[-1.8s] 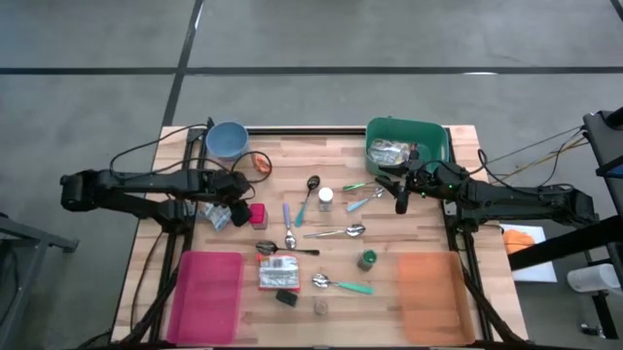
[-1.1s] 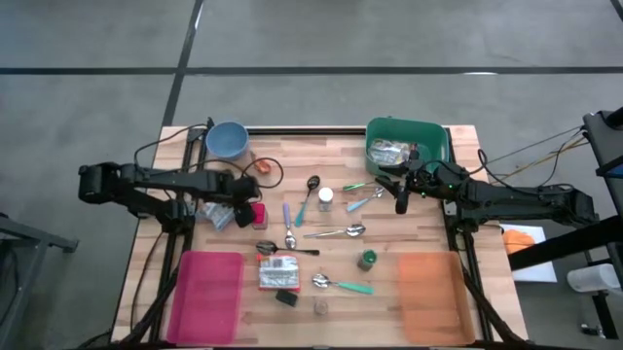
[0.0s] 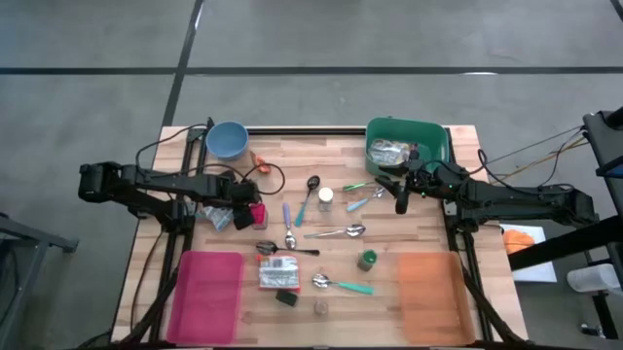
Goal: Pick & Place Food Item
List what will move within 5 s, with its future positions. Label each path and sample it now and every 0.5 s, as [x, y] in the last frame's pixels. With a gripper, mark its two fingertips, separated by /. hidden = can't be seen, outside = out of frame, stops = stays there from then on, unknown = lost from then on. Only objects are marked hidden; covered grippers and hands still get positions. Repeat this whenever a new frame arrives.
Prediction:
silver-blue snack packet: [217, 213] [217, 213] [218, 213] [220, 211] [225, 208] [234, 204] [239, 197] [244, 179] [256, 160] [282, 147] [313, 139]
robot's left gripper: [242, 196]/[247, 206] [241, 194]/[246, 204] [242, 198]/[243, 200] [243, 197]/[243, 197] [244, 186]/[244, 186] [245, 179]/[245, 179] [245, 173]/[245, 173] [245, 160]/[245, 160] [252, 139]/[252, 139] [279, 127]/[279, 127] [309, 122]/[309, 122]

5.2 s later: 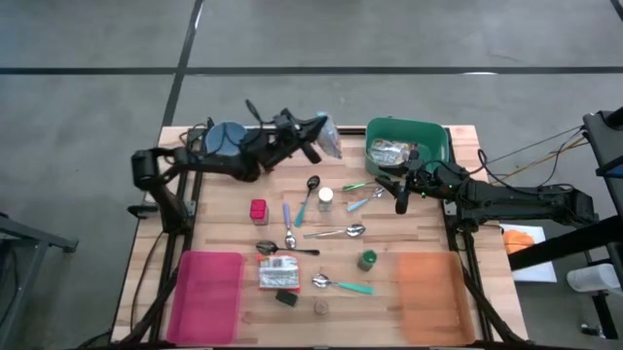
silver-blue snack packet: [327, 135] [357, 133] [372, 133] [376, 137] [378, 141] [380, 145] [380, 144] [379, 142] stops
robot's left gripper: [327, 117]/[327, 117] [361, 111]/[361, 111] [375, 108]/[375, 108] [385, 114]/[385, 114] [383, 126]/[383, 126] [383, 128]/[384, 130] [382, 127]/[386, 132] [383, 125]/[387, 131] [373, 121]/[375, 129] [331, 140]/[333, 148] [278, 163]/[284, 170]

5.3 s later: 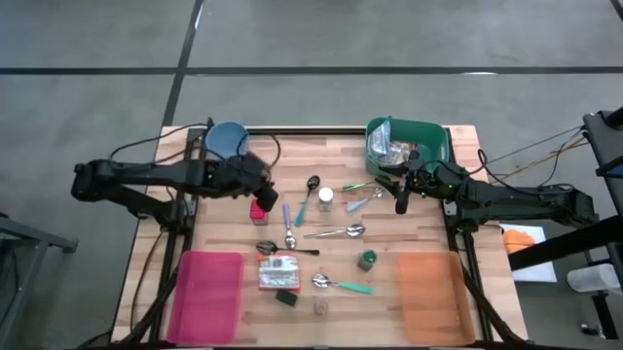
robot's left gripper: [268, 178]/[274, 184] [260, 213]/[267, 217] [257, 246]/[264, 250] [262, 256]/[268, 262] [263, 255]/[267, 263] [267, 257]/[271, 265] [265, 255]/[271, 265] [266, 254]/[271, 265] [263, 250]/[275, 273] [261, 258]/[272, 275] [257, 253]/[271, 264]

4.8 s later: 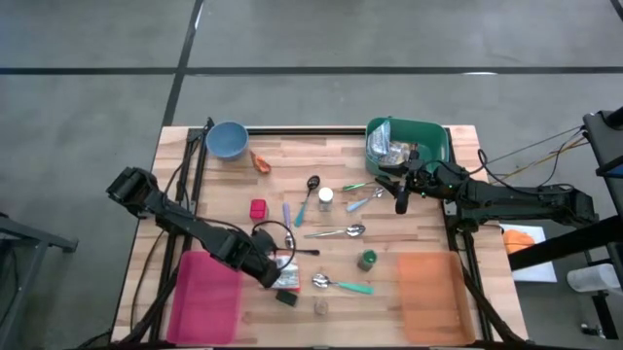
robot's left gripper: [258, 255]/[270, 267] [257, 251]/[271, 261] [254, 251]/[265, 260] [253, 257]/[262, 265] [254, 257]/[262, 268] [259, 255]/[265, 266] [262, 261]/[268, 271] [262, 262]/[267, 270] [264, 264]/[266, 267] stops

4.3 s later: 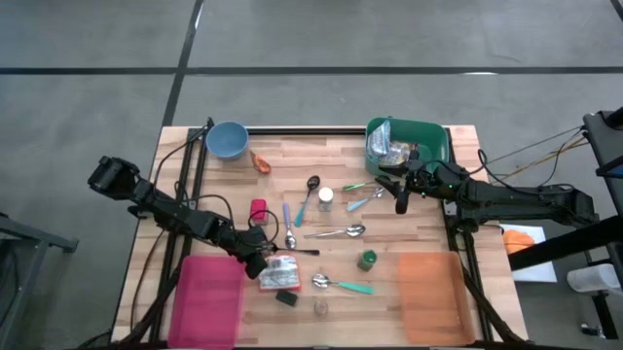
red and silver snack packet: [278, 272] [280, 265] [282, 258] [282, 246] [283, 224] [289, 193] [299, 158] [331, 149] [358, 137] [374, 138] [377, 141]
robot's left gripper: [265, 264]/[266, 267] [266, 265]/[266, 265] [269, 259]/[269, 259] [273, 242]/[273, 242] [281, 226]/[281, 226] [282, 186]/[282, 186] [292, 155]/[292, 155] [331, 146]/[331, 146] [361, 133]/[361, 133] [378, 132]/[378, 132] [377, 138]/[377, 138]

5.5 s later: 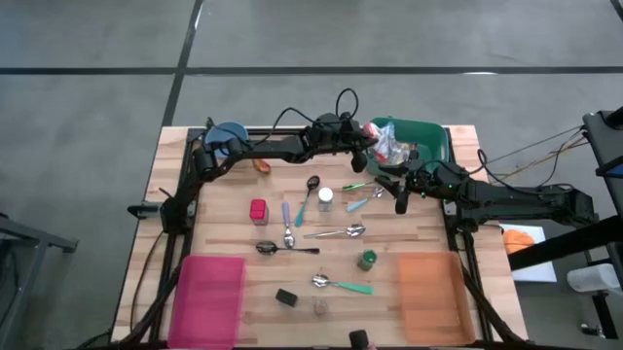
robot's left gripper: [376, 139]/[377, 141] [375, 136]/[378, 142] [378, 135]/[380, 141] [373, 139]/[377, 148] [372, 136]/[378, 151] [372, 145]/[377, 160] [364, 154]/[369, 167] [357, 145]/[363, 158] [358, 139]/[361, 154] [304, 131]/[310, 147] [289, 133]/[297, 149]

